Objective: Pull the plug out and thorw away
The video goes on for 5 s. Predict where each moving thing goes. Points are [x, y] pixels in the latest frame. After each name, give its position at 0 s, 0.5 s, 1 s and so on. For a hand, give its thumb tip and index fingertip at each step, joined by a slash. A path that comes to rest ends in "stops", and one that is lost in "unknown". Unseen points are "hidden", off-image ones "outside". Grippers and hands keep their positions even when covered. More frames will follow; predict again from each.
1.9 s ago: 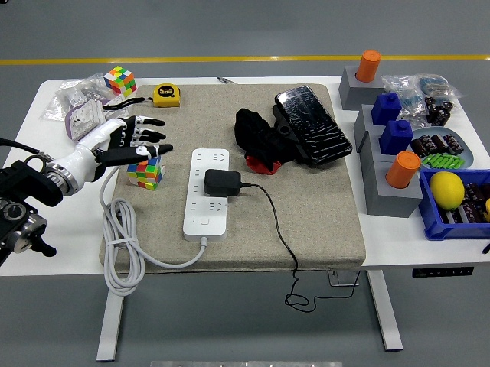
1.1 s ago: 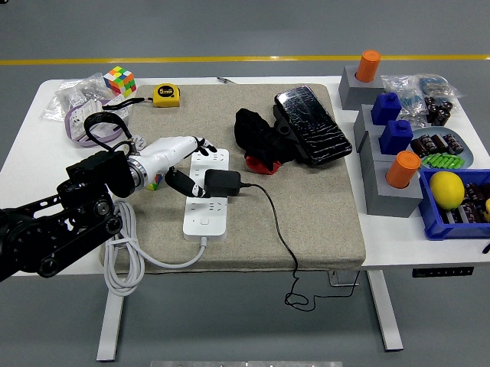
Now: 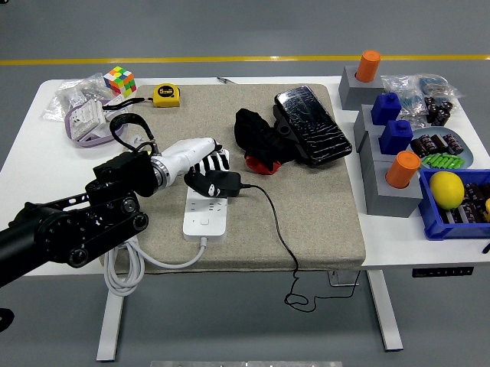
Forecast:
black power adapter plug: [223, 183] [230, 176] [263, 188] [278, 204] [282, 226] stops
white and black robot hand: [220, 192]/[227, 167] [233, 181]/[243, 156] [264, 190]/[274, 158] [278, 204]/[288, 174] [278, 213]/[287, 166] [264, 194]/[263, 141] [213, 209]/[220, 192] [190, 237]/[201, 210] [193, 244]/[206, 218] [194, 247]/[208, 223] [196, 235]/[208, 211]
human hand on the left: outside outside outside [141, 33]/[147, 48] [211, 131]/[217, 151] [215, 134]/[214, 148] stops

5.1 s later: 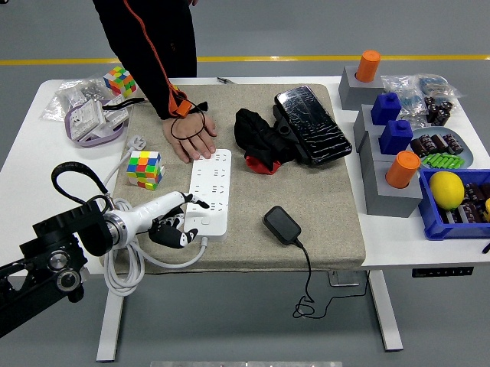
white and black robot hand: [197, 231]/[208, 206] [183, 178]/[185, 145] [155, 138]/[142, 100] [139, 134]/[125, 106] [131, 132]/[116, 107] [129, 135]/[112, 108] [128, 134]/[109, 109] [123, 134]/[102, 111] [118, 125]/[97, 103] [111, 116]/[90, 94] [107, 115]/[86, 94]
human hand on the left: [215, 135]/[214, 151] [130, 71]/[117, 87] outside outside outside outside outside outside outside outside outside
human hand on the right: [189, 2]/[194, 5] [185, 1]/[190, 2] [133, 22]/[141, 30] outside outside outside outside outside outside outside outside

